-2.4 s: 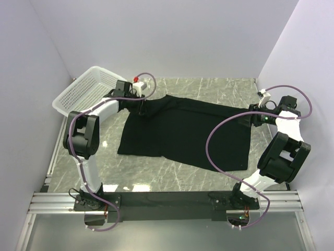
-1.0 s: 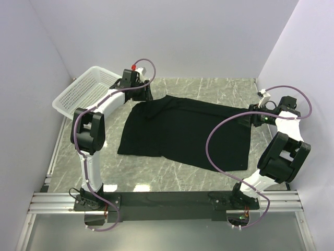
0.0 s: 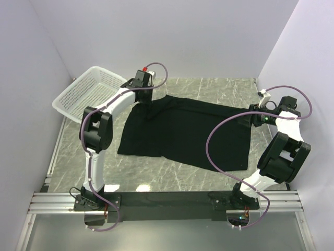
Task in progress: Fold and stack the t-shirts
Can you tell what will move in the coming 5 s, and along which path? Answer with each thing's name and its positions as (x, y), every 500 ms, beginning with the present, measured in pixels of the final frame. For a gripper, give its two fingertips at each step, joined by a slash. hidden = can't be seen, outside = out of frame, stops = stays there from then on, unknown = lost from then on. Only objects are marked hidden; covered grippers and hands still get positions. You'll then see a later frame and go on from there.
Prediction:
robot's left gripper: (150, 102)/(151, 102) (152, 102)/(152, 102) (154, 100)/(154, 100) (148, 99)/(151, 100) (147, 106)/(150, 106) (143, 107)/(147, 107) (143, 107)/(145, 107) (144, 106)/(146, 106) (144, 107)/(145, 107) (146, 106)/(146, 106) (153, 117)/(153, 117)

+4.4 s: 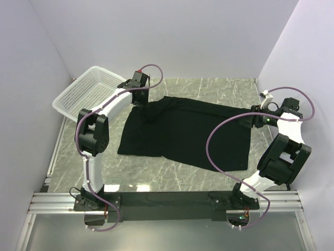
robot's left gripper: (146, 106)/(146, 106) (153, 114)/(153, 114) (161, 137)/(161, 137) (133, 111)/(146, 113) (140, 120)/(148, 117) (145, 120)/(153, 117) (148, 122)/(154, 120) (149, 103)/(149, 103) (145, 91)/(145, 91) (142, 85)/(142, 85) (138, 85)/(144, 82)
robot's right gripper: (239, 122)/(244, 121) (239, 121)/(245, 120) (239, 121)/(245, 120) (239, 122)/(245, 120) (239, 122)/(244, 121) (239, 122)/(244, 121) (239, 122)/(244, 121) (239, 122)/(244, 121) (241, 121)/(247, 120) (249, 117)/(255, 117) (251, 113)/(258, 115)

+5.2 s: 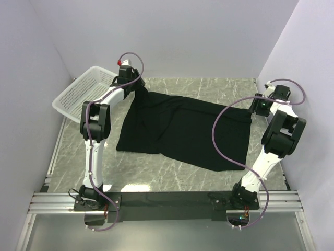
robot's left gripper: (139, 86)/(145, 83) (134, 90)/(142, 88) (136, 89)/(142, 88) (138, 93)/(143, 91) (141, 92)/(142, 92) (142, 92)/(142, 92) (142, 92)/(142, 92) (139, 86)/(139, 86) (137, 80)/(137, 80) (136, 83)/(140, 82) (136, 71)/(143, 68)
robot's right gripper: (248, 111)/(255, 113) (248, 112)/(255, 114) (247, 112)/(254, 114) (247, 112)/(254, 114) (244, 115)/(251, 115) (244, 118)/(251, 118) (246, 121)/(246, 120) (252, 120)/(252, 120) (254, 123)/(254, 123) (252, 124)/(254, 123) (250, 118)/(255, 115)

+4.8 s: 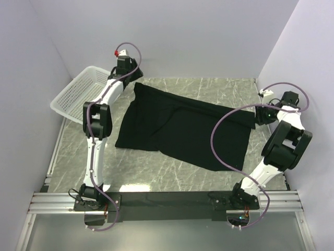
robot's left gripper: (136, 77)/(143, 73) (125, 78)/(138, 74) (110, 116)/(123, 111) (112, 128)/(124, 121) (112, 129)/(125, 122) (113, 130)/(125, 123) (116, 131)/(127, 125) (131, 128)/(141, 124) (137, 128)/(148, 124) (133, 128)/(144, 124) (127, 130)/(138, 126)
robot's right gripper: (254, 121)/(259, 120) (220, 120)/(222, 114) (172, 112)/(171, 105) (162, 107)/(162, 101) (167, 113)/(167, 108) (168, 113)/(168, 113) (176, 117)/(176, 115) (179, 123)/(179, 117) (173, 119)/(175, 112) (172, 117)/(172, 116) (179, 124)/(179, 124)

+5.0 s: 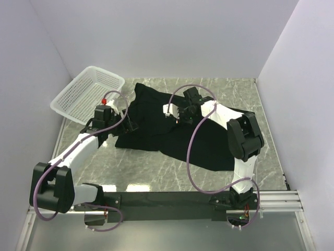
robot's left gripper: (126, 130)/(138, 126) (128, 131)/(139, 127) (140, 114)/(148, 110) (139, 102)/(145, 100) (142, 101)/(143, 101) (138, 99)/(138, 99) (136, 99)/(136, 99) (137, 99)/(137, 99) (137, 97)/(137, 97) stops
robot's right gripper: (179, 124)/(179, 123) (193, 122)/(193, 118) (209, 124)/(212, 121) (225, 125)/(229, 123) (232, 126)/(236, 125) (239, 127)/(244, 126) (244, 122)/(248, 119) (242, 121)/(245, 118) (240, 127)/(242, 125) (242, 128)/(242, 128) (243, 127)/(243, 127)

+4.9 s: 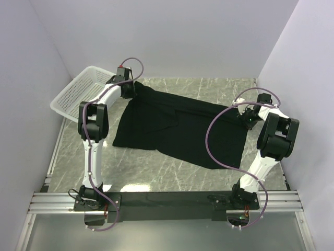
robot's left gripper: (134, 97)/(134, 97) (130, 99)/(138, 98) (134, 103)/(142, 101) (144, 124)/(150, 122) (144, 130)/(150, 128) (145, 132)/(147, 131) (146, 132)/(146, 132) (146, 131)/(146, 131) (145, 131)/(145, 131) (142, 133)/(142, 133) (137, 132)/(137, 132)
robot's right gripper: (243, 127)/(243, 127) (242, 126)/(245, 123) (230, 126)/(233, 123) (225, 135)/(229, 132) stops

